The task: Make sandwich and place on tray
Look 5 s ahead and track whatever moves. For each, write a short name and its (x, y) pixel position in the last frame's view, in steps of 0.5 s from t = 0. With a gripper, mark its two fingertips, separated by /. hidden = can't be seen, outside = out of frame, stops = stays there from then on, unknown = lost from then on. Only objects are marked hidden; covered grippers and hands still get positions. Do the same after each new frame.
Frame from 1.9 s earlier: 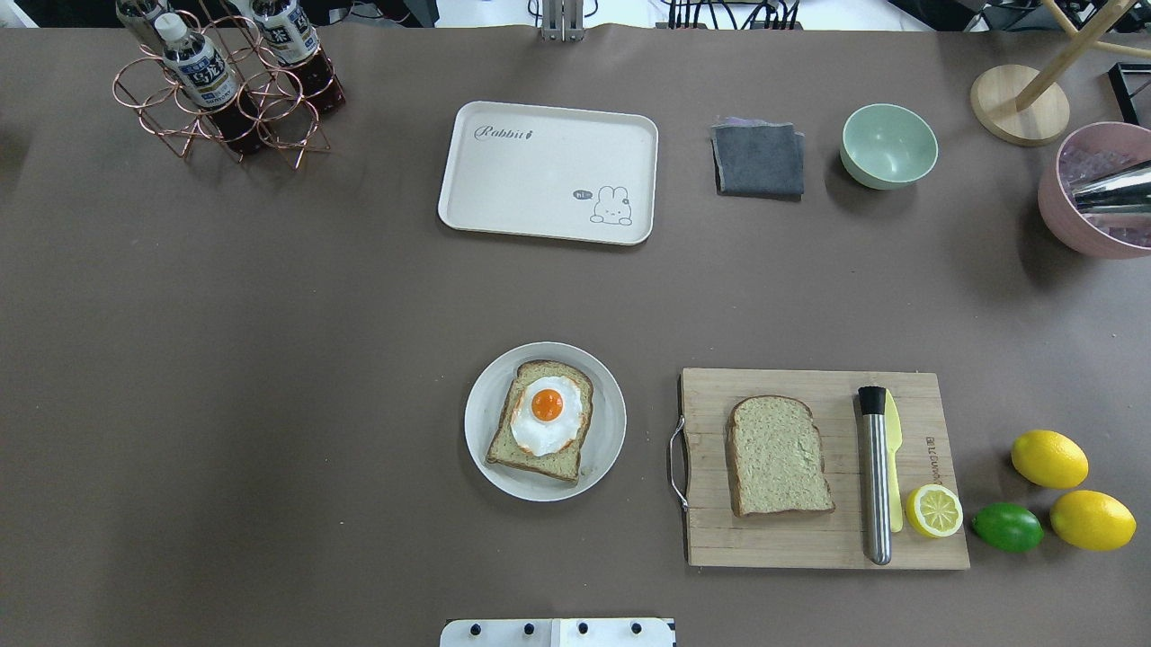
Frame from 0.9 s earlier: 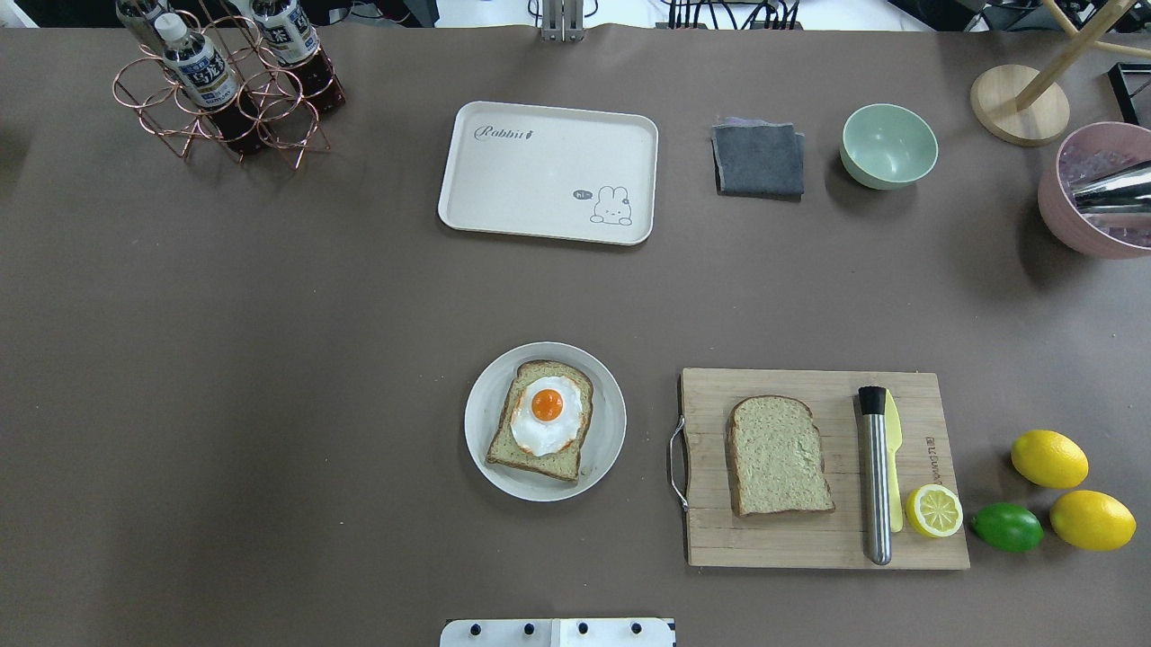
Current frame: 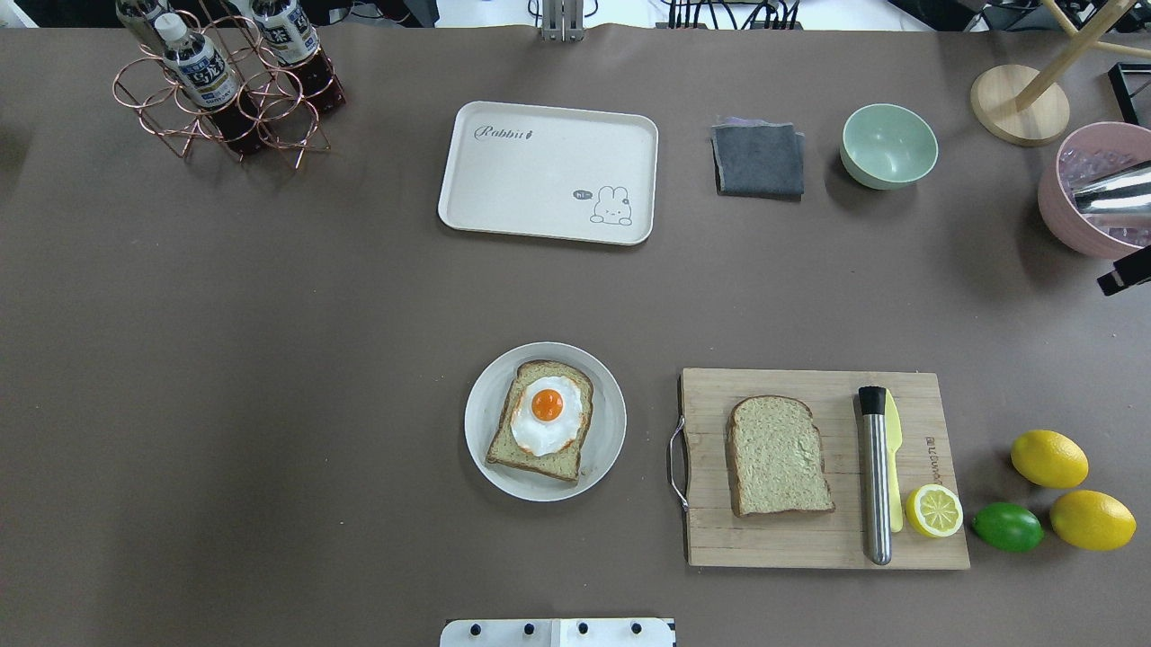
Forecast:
plain bread slice: (779, 457) (779, 457) (779, 457) (779, 457) (779, 457) (755, 454) (680, 437) (602, 426) (539, 405) stops
robot's right gripper: (1105, 290)/outside (957, 341)/(1024, 336) (827, 416)/(892, 417) (787, 450)/(845, 452) (778, 459)/(819, 460) (772, 452)/(781, 452) (692, 431)/(696, 432) (612, 425)/(615, 425) (563, 407)/(566, 408) (557, 402)/(574, 409) (563, 399)/(624, 425)

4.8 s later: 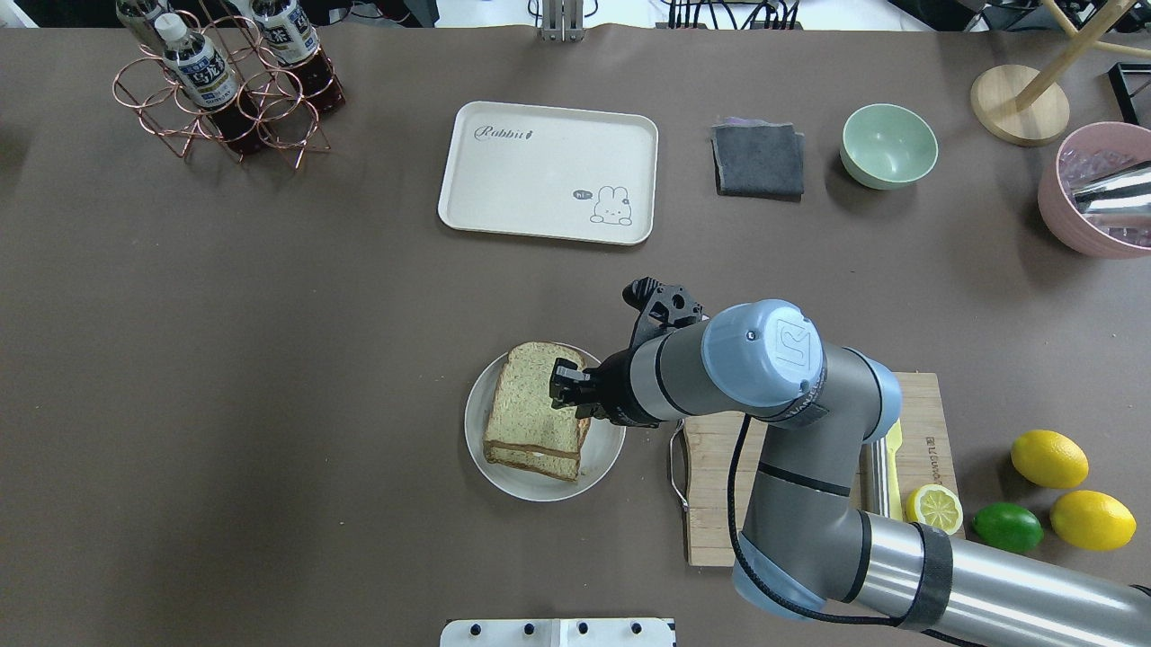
plain bread slice: (534, 399) (534, 399) (534, 399) (534, 399) (534, 399) (534, 399) (535, 400) (538, 404) (541, 393) (535, 244) (533, 177)
round white plate: (545, 421) (545, 421) (545, 421) (545, 421) (545, 421) (545, 421) (546, 421) (549, 424) (549, 411) (539, 264) (537, 199)
bread slice with egg topping: (541, 422) (541, 422) (541, 422) (541, 422) (541, 422) (541, 422) (542, 424) (543, 428) (546, 415) (539, 265) (536, 199)
robot's left gripper: outside (42, 290)/(113, 286) (257, 336)/(327, 332) (380, 377)/(440, 377) (426, 397)/(473, 398) (442, 411)/(479, 412) (457, 421)/(478, 422) (472, 412)/(474, 412) (466, 347)/(468, 347) (466, 243)/(468, 243) (469, 183)/(471, 183)
robot's right gripper: (550, 401)/(599, 422) (615, 370)/(677, 399) (747, 331)/(808, 355) (909, 339)/(967, 349) (1009, 356)/(1067, 356) (1064, 344)/(1124, 339) (1073, 341)/(1133, 336) (1074, 340)/(1134, 335) (1073, 338)/(1133, 333) stops

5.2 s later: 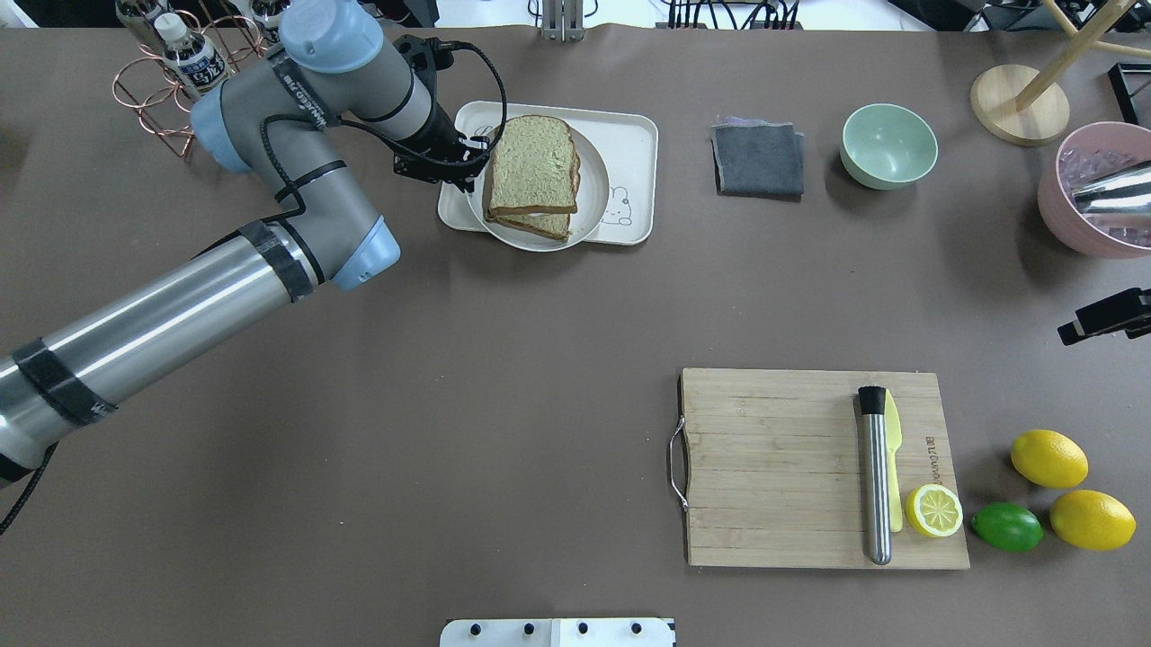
robot's left gripper: (473, 177)/(475, 177) (480, 174)/(493, 173) (444, 174)/(501, 165) (362, 189)/(422, 176) (176, 234)/(242, 237) outside/(5, 253) outside outside outside outside outside
robot's right gripper: (1064, 337)/(1124, 330) (1065, 335)/(1125, 328) (1064, 335)/(1124, 328) (1063, 333)/(1123, 326) (1078, 325)/(1139, 318) (1132, 308)/outside outside outside outside stops

